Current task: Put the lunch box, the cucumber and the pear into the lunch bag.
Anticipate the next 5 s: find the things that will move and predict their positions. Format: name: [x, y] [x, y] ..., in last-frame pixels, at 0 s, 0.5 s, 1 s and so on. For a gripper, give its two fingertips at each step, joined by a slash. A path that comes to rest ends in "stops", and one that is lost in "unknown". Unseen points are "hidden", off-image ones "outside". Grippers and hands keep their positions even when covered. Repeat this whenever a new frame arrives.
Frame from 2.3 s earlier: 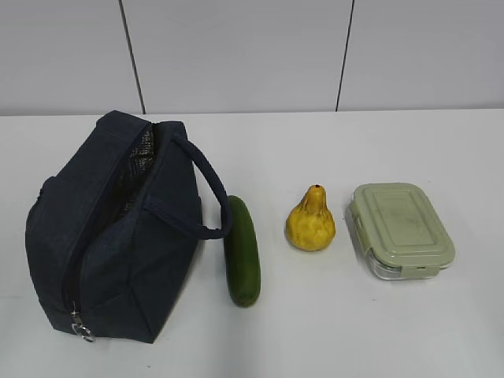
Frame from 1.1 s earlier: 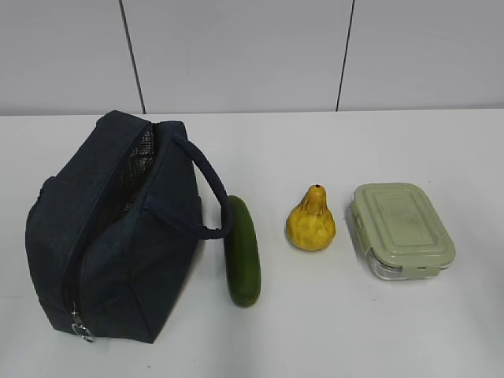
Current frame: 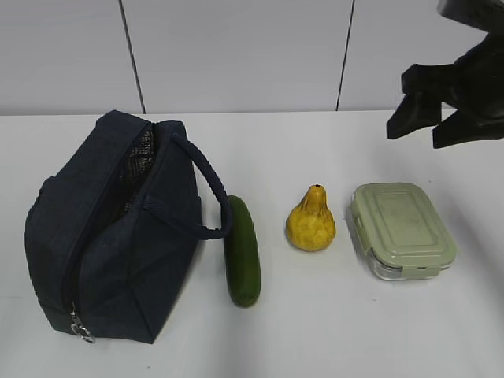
robot's right gripper: [395, 132]/[435, 139] [412, 124]/[446, 138] [460, 159]/[488, 174] [453, 185]/[473, 193] [447, 217]/[464, 226] [439, 187]/[453, 198] [444, 200]/[468, 212] [441, 215]/[468, 228] [421, 222]/[444, 238] [413, 218]/[434, 235] [409, 215]/[430, 234]

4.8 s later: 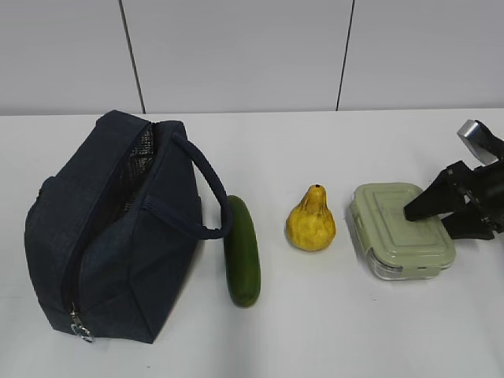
robot's left gripper: outside outside outside outside outside outside outside outside outside [12, 211]/[36, 214] [61, 235]/[69, 234]

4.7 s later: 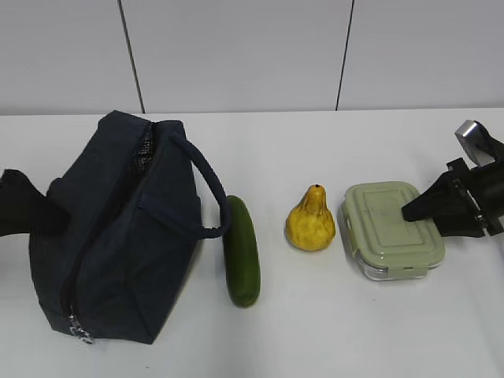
navy lunch bag: [121, 229] [125, 230] [130, 219] [141, 209] [148, 205] [148, 203] [148, 203] [148, 203] [148, 202] [152, 201] [160, 201]
green-lidded lunch box: [392, 230] [392, 230] [392, 230] [391, 230] [392, 225] [394, 218] [395, 209] [396, 195] [378, 172] [339, 144] [302, 122]
robot's left gripper: [38, 221]/[61, 223] [69, 228]/[70, 228] [81, 177]/[81, 177] [106, 180]/[106, 180] [115, 176]/[115, 176] [114, 174]/[114, 174] [113, 174]/[113, 174] [113, 173]/[113, 173] [113, 172]/[113, 172] [114, 169]/[114, 169] [138, 166]/[138, 166]
robot's right gripper: [411, 220]/[424, 233] [411, 220]/[423, 233] [410, 219]/[422, 232] [409, 217]/[421, 230] [408, 215]/[420, 228] [412, 204]/[424, 216] [412, 199]/[424, 212] [414, 182]/[427, 196] [407, 161]/[420, 176] [357, 133]/[369, 150] [332, 94]/[342, 116]

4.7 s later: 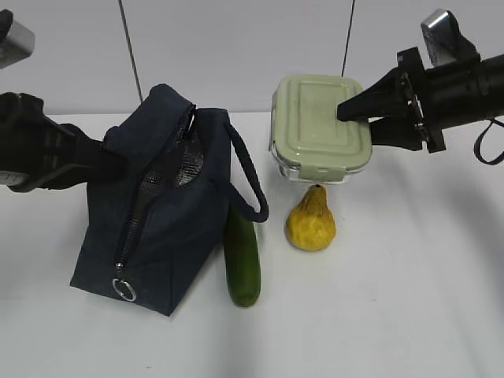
navy lunch bag: [156, 200] [163, 201] [171, 203] [170, 202] [167, 200] [163, 198] [158, 199] [154, 201] [160, 201] [170, 202] [167, 202]
green-lidded lunch box: [320, 129] [288, 116] [255, 102] [248, 116] [249, 139] [257, 169] [261, 182] [246, 176] [222, 182] [202, 187] [181, 193]
robot's left gripper: [123, 168]/[124, 168] [143, 167]/[143, 167] [148, 178]/[148, 178] [147, 165]/[147, 165] [147, 160]/[147, 160] [148, 158]/[148, 158] [150, 159]/[150, 159] [157, 156]/[157, 156] [172, 162]/[172, 162] [180, 156]/[180, 156] [181, 154]/[181, 154]
robot's right gripper: [341, 117]/[352, 136] [310, 95]/[321, 117] [275, 92]/[286, 115] [272, 83]/[282, 107] [275, 107]/[287, 127] [274, 154]/[289, 169] [278, 172]/[296, 184] [265, 156]/[283, 170] [234, 166]/[254, 180] [219, 171]/[237, 185] [195, 184]/[214, 197]

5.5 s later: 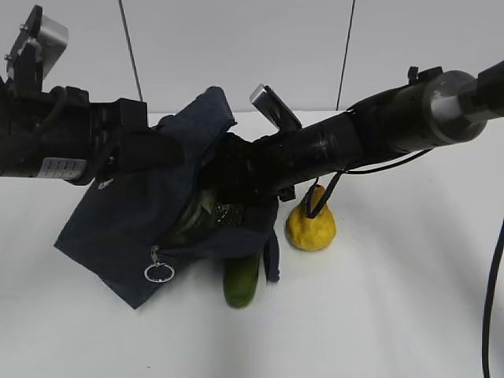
navy lunch bag: [168, 203] [169, 203] [169, 203] [169, 203] [169, 203] [169, 204] [169, 204] [169, 204] [161, 197] [159, 200] [156, 203]
robot's left gripper: [182, 153]/[182, 153] [182, 153]/[182, 153] [182, 153]/[182, 153] [182, 154]/[182, 154] [183, 154]/[183, 154] [183, 156]/[183, 156] [183, 156]/[183, 156] [182, 155]/[182, 155] [157, 140]/[157, 140] [152, 163]/[152, 163] [150, 161]/[150, 161]
robot's right gripper: [195, 183]/[217, 195] [195, 182]/[217, 193] [235, 187]/[260, 184] [275, 173]/[304, 161] [300, 187]/[332, 172] [294, 206]/[326, 192] [298, 212]/[323, 201] [303, 211]/[319, 205] [298, 213]/[323, 203] [295, 211]/[322, 201] [297, 209]/[317, 201]

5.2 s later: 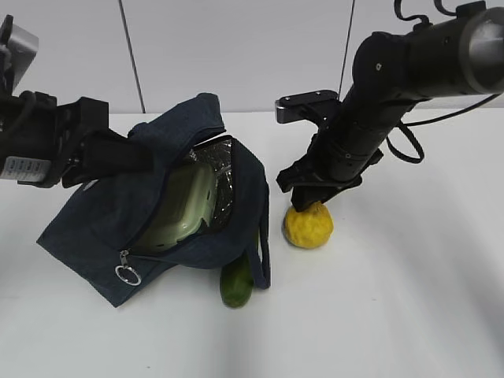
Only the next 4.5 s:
navy lunch bag: [155, 205] [155, 205] [155, 205] [156, 205] [155, 204] [153, 202] [150, 200] [145, 201] [138, 202] [129, 204]
green-lidded lunch box: [166, 206] [166, 206] [166, 206] [168, 209] [169, 211] [167, 210] [166, 209] [162, 209] [158, 209] [149, 205]
yellow pear: [308, 219] [284, 184] [261, 149] [218, 164] [185, 176] [181, 175] [176, 175] [167, 176] [157, 177] [145, 178]
robot's left gripper: [150, 161]/[150, 161] [150, 161]/[150, 161] [148, 161]/[148, 161] [148, 159]/[148, 159] [147, 158]/[147, 158] [147, 158]/[147, 158] [130, 152]/[130, 152] [123, 157]/[123, 157] [85, 179]/[85, 179] [68, 192]/[68, 192]
robot's right gripper: [297, 205]/[315, 198] [297, 190]/[313, 184] [260, 129]/[278, 127] [203, 140]/[220, 141] [179, 132]/[206, 139] [238, 136]/[265, 132] [278, 179]/[304, 172] [274, 182]/[300, 177] [269, 183]/[295, 179] [265, 180]/[296, 178]

